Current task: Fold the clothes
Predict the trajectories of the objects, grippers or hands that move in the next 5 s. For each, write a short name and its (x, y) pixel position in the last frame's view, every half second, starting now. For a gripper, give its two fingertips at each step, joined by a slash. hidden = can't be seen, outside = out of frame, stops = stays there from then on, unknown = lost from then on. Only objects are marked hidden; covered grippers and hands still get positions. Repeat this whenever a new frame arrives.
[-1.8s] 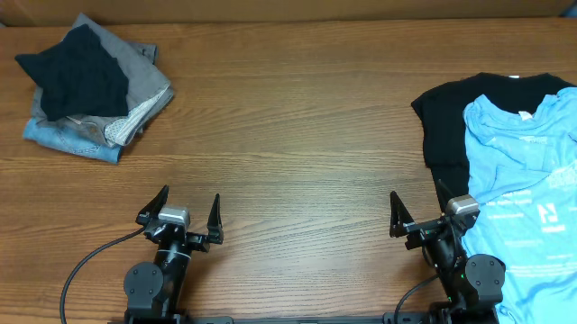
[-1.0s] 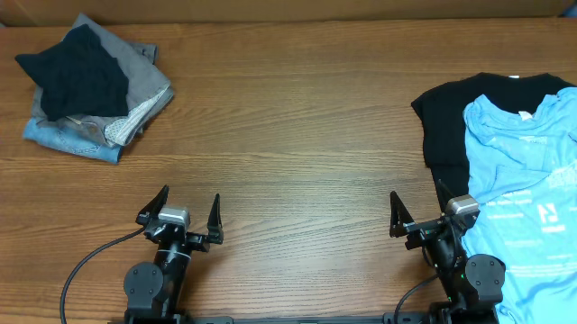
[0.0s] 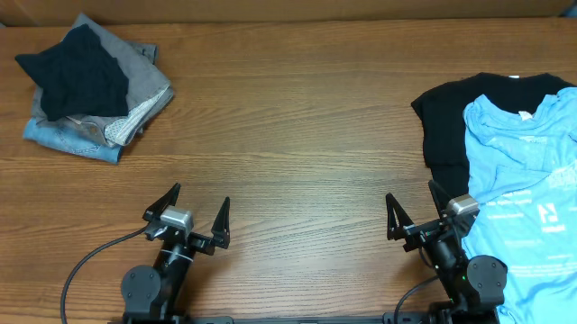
light blue printed T-shirt: (527, 202) (526, 204) (525, 205) (525, 205) (525, 205) (516, 203) (470, 192) (424, 182) (397, 176) stops
robot's left gripper: (179, 185)/(225, 197) (151, 150)/(207, 159) (172, 113)/(222, 114) (186, 126)/(232, 125) (186, 126)/(232, 125) (186, 126)/(232, 125) (185, 122)/(230, 120) (76, 83)/(140, 78) (107, 94)/(171, 97) (244, 73)/(284, 84) (270, 95)/(299, 103)
robot's right gripper: (389, 195)/(429, 183) (423, 165)/(472, 169) (430, 87)/(472, 107) (476, 109)/(502, 131) (474, 116)/(485, 125) (480, 121)/(480, 121) outside (291, 61)/(317, 52) (350, 35)/(412, 23) (409, 34)/(468, 40) (408, 63)/(468, 69)

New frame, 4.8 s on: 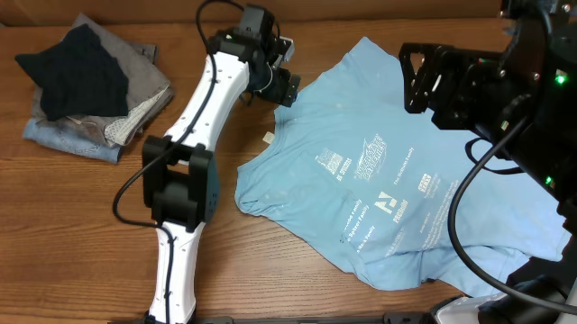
light blue printed T-shirt: (397, 176) (397, 176) (397, 176) (396, 173) (386, 165) (374, 165) (374, 165) (374, 165) (351, 163) (317, 161) (305, 160)
robot's left gripper: (262, 87)/(295, 96) (280, 104)/(305, 112) (278, 104)/(298, 111) (293, 105)/(293, 105) (185, 32)/(201, 32) (165, 58)/(192, 58) (263, 79)/(268, 80) (291, 127)/(291, 127) (240, 129)/(240, 129) (179, 127)/(179, 127) (182, 90)/(183, 90)
robot's right gripper: (408, 52)/(467, 59) (409, 67)/(468, 73) (409, 67)/(468, 73) (414, 64)/(475, 72) (444, 50)/(508, 67) (489, 48)/(545, 80) (507, 88)/(538, 119) (509, 110)/(538, 143) (487, 119)/(518, 151) (462, 148)/(485, 169) (453, 165)/(456, 168)

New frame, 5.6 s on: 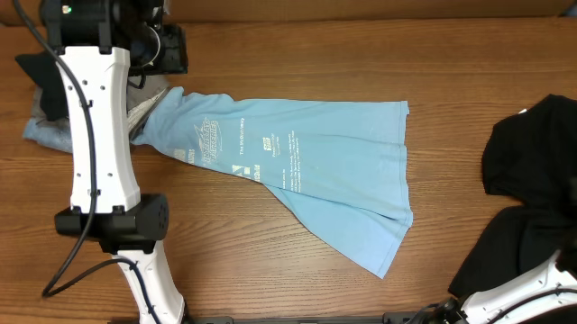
light blue printed T-shirt: (305, 160) (305, 160) (305, 160) (305, 159) (314, 153) (353, 129) (377, 114) (377, 114) (366, 118) (334, 121) (302, 121)
robot's left gripper: (160, 65)/(187, 63) (149, 60)/(183, 58) (127, 58)/(169, 56) (105, 67)/(155, 65) (108, 67)/(157, 65) (117, 75)/(165, 73) (175, 124)/(204, 122) (211, 135)/(234, 135) (211, 148)/(212, 148) (163, 48)/(183, 47) (188, 122)/(212, 121)
robot's right gripper: (573, 210)/(575, 216) (516, 105)/(530, 128) (405, 98)/(431, 110) (392, 104)/(408, 111) (415, 73)/(415, 73) (474, 47)/(491, 65) (442, 39)/(467, 53) (425, 64)/(452, 79) (428, 70)/(456, 85) (429, 72)/(458, 87) (428, 76)/(458, 91)

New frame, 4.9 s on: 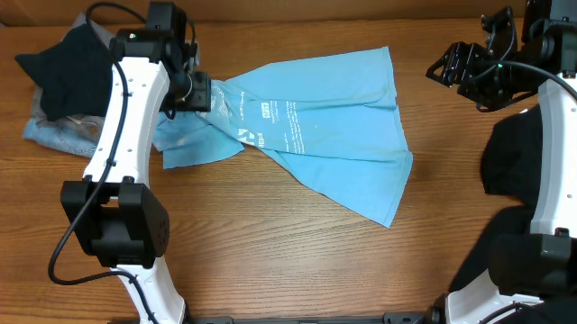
light blue printed T-shirt: (303, 121) (299, 121) (298, 121) (297, 122) (286, 125) (279, 126) (273, 128) (272, 128) (273, 128) (274, 128) (275, 117)
robot's left gripper: (180, 108)/(207, 107) (215, 144)/(237, 145) (217, 154)/(238, 155) (217, 165)/(218, 165) (141, 112)/(141, 112) (125, 114)/(125, 114) (125, 115)/(126, 115) (125, 115)/(126, 115) (127, 116)/(127, 116) (127, 116)/(127, 116) (126, 112)/(126, 112)
robot's right gripper: (428, 76)/(458, 91) (428, 77)/(458, 91) (428, 77)/(458, 92) (434, 82)/(468, 100) (423, 139)/(454, 159) (355, 195)/(384, 206) (317, 235)/(348, 234) (312, 254)/(337, 244) (322, 235)/(332, 231) (339, 230)/(339, 230) (424, 134)/(424, 134)

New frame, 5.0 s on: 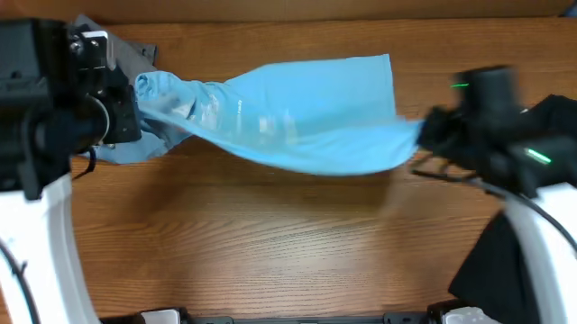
light blue printed T-shirt: (275, 116) (284, 151) (284, 198) (317, 83) (340, 54) (339, 89) (347, 93) (347, 93) (344, 98) (336, 109) (323, 115)
robot's left gripper: (125, 111)/(125, 111) (32, 132)/(33, 132) (29, 65)/(29, 65) outside (136, 54)/(143, 54) (190, 110)/(203, 110) (235, 141)/(256, 144) (232, 158)/(263, 163) (242, 170)/(242, 170) (169, 172)/(169, 172) (165, 178)/(165, 178)
robot's right gripper: (434, 128)/(434, 128) outside (560, 57)/(560, 57) outside (527, 71)/(527, 71) (454, 124)/(482, 138) (466, 110)/(499, 130) (465, 108)/(498, 128) (464, 106)/(497, 126) (447, 130)/(478, 150) (418, 205)/(438, 221)

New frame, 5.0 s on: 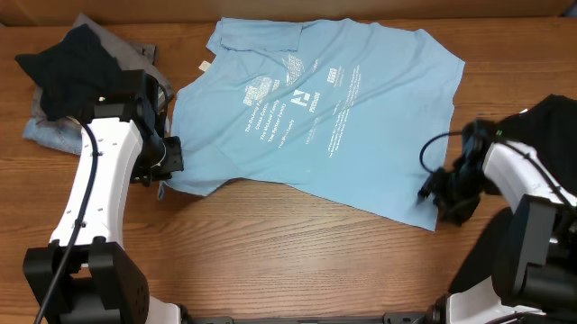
light blue printed T-shirt: (323, 115) (317, 119) (310, 128) (307, 138) (309, 123) stops
robot's left gripper: (165, 178)/(165, 178) (164, 189)/(164, 189) (159, 215)/(160, 214) (153, 204)/(153, 204) (174, 151)/(174, 151) (171, 133)/(204, 129) (152, 181)/(196, 172) (166, 191)/(196, 185) (184, 196)/(184, 196) (158, 197)/(158, 197) (148, 196)/(173, 187)
robot's right gripper: (418, 205)/(438, 221) (441, 215)/(441, 215) (472, 208)/(472, 208) (472, 199)/(472, 200) (471, 169)/(471, 169) (464, 126)/(484, 156) (458, 172)/(475, 193) (448, 174)/(466, 196) (446, 188)/(455, 201) (457, 210)/(457, 210) (456, 175)/(471, 195)

